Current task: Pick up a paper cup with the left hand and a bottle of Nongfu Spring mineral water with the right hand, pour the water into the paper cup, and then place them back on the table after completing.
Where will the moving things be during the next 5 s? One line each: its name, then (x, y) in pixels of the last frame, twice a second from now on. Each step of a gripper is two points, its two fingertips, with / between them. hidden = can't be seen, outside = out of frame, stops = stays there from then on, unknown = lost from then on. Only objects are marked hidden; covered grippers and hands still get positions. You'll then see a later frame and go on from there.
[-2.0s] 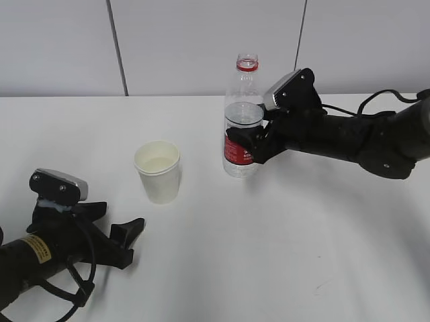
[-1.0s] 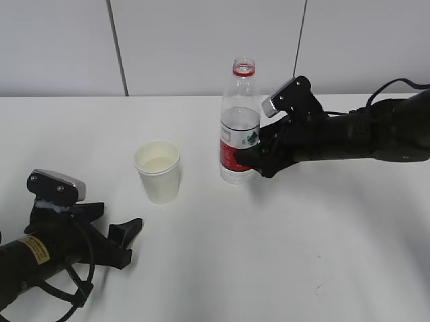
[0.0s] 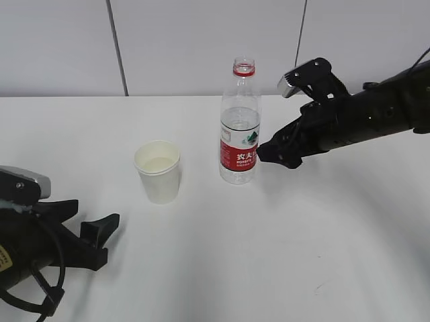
robot's left gripper: (85, 211)/(113, 220) (83, 212)/(111, 220) (92, 206)/(120, 213) (56, 199)/(86, 205) outside/(24, 226) outside outside stops
robot's right gripper: (262, 155)/(282, 138) (306, 138)/(329, 126) (318, 135)/(342, 123) (318, 135)/(342, 124) (321, 121)/(347, 110) (321, 102)/(348, 93) (326, 98)/(354, 89) (338, 103)/(368, 92) (349, 112)/(381, 99) (360, 132)/(393, 118) (376, 146)/(411, 130)

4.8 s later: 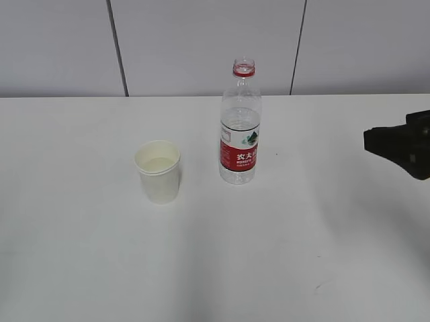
robot's right gripper: (367, 143)/(401, 128) (391, 133)/(428, 116) (420, 146)/outside outside outside stops

